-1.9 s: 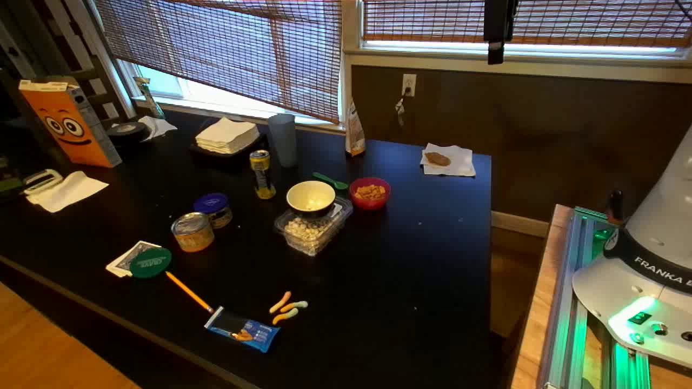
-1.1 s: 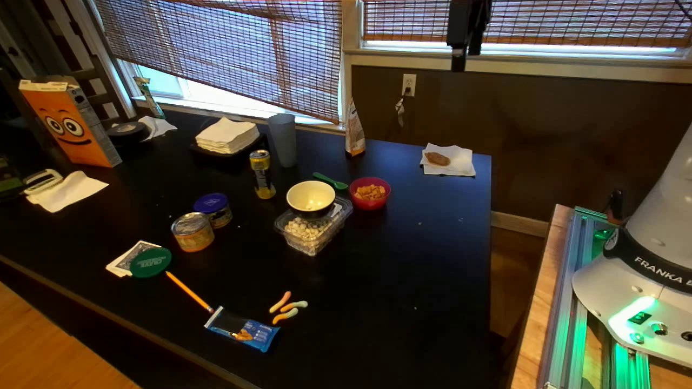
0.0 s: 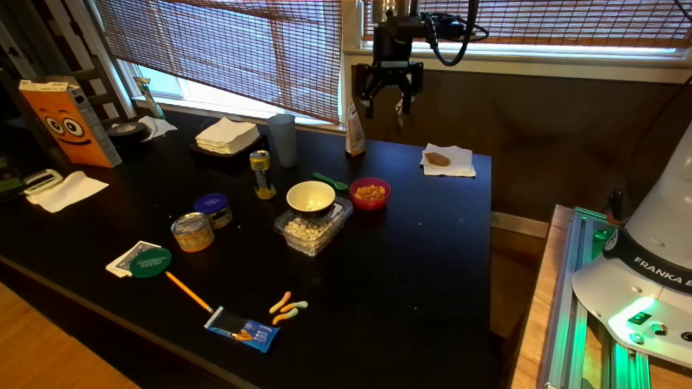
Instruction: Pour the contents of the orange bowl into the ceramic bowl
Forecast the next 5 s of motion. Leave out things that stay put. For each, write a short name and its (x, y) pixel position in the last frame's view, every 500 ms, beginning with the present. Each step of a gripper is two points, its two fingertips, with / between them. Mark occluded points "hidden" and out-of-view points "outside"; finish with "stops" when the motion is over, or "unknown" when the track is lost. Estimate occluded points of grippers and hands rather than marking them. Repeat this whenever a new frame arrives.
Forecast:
gripper: (405, 114)/(371, 118) (404, 113)/(370, 117) (393, 134)/(356, 134) (380, 151)/(346, 147) (373, 165)/(341, 160) (370, 172)/(340, 169) (363, 179)/(340, 177) (358, 185)/(344, 184) (356, 188)/(347, 188) (352, 187)/(351, 187) (352, 179)/(351, 180)

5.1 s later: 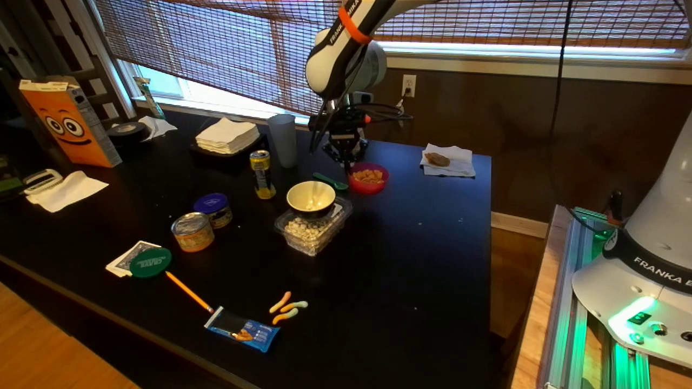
red-orange plastic bowl: (368, 178) (359, 165) (345, 162) (330, 160) (318, 162) (311, 171) (302, 174) (296, 173) (296, 175) (301, 174) (302, 175)
golden cereal pieces: (368, 177) (357, 164) (344, 161) (330, 160) (318, 163) (311, 172) (302, 176) (296, 176) (296, 178) (301, 178) (303, 179)
gripper: (351, 174)/(349, 174) (339, 160)/(338, 160) (328, 153)/(327, 153) (311, 149)/(309, 149) (295, 154)/(294, 154) (291, 166)/(289, 166) (283, 162)/(281, 162) (281, 160)/(279, 160) (279, 160)/(278, 159) (290, 159)/(289, 158) (290, 158)/(289, 157)

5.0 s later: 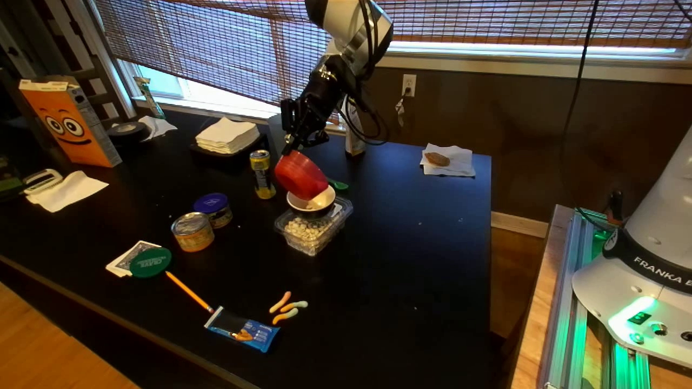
red-orange plastic bowl: (302, 175) (303, 175) (301, 173) (300, 172) (299, 172) (300, 172) (300, 171) (296, 165) (295, 164) (294, 159) (297, 150)
golden cereal pieces: (303, 179) (305, 182) (308, 189) (310, 195) (310, 196) stops
gripper: (290, 158)/(289, 157) (292, 158)/(291, 157) (293, 154)/(292, 153) (293, 153)/(292, 152) (292, 153)/(291, 152) (292, 154)/(291, 153) (295, 153)/(294, 152) (294, 145)/(293, 143) (294, 143)/(294, 142) (294, 140)/(294, 139) (299, 125)/(299, 123)

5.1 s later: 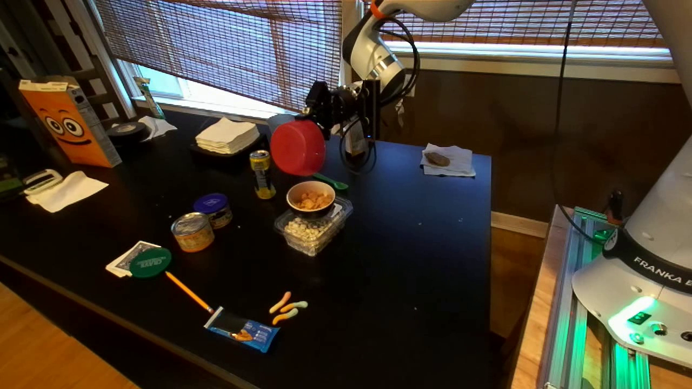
red-orange plastic bowl: (297, 148) (299, 148) (301, 149) (298, 150) (295, 146) (305, 142) (333, 148) (368, 161) (402, 176) (422, 177) (415, 173)
gripper: (302, 125)/(301, 123) (305, 125)/(305, 123) (307, 123)/(307, 122) (303, 129)/(303, 127) (291, 124)/(290, 123) (298, 121)/(297, 120) (322, 129)/(321, 128) (353, 149)/(352, 149) (387, 174)/(386, 174) (405, 175)/(404, 175) (393, 174)/(392, 175)

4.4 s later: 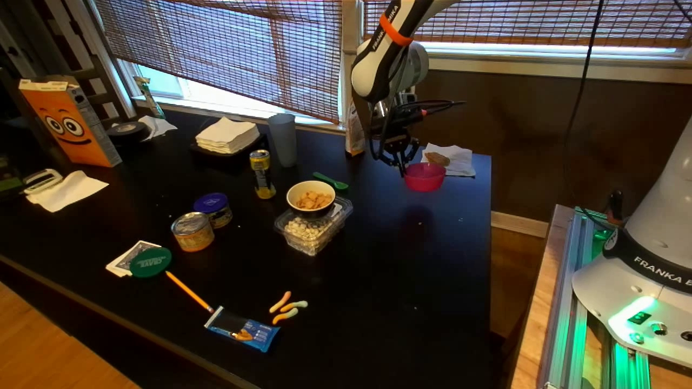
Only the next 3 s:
red-orange plastic bowl: (424, 177) (416, 174) (409, 170) stops
gripper: (405, 176)/(404, 176) (395, 176)/(394, 176) (390, 168)/(389, 168) (391, 169)/(389, 169) (396, 161)/(381, 164) (380, 135)/(353, 142) (367, 138)/(340, 148)

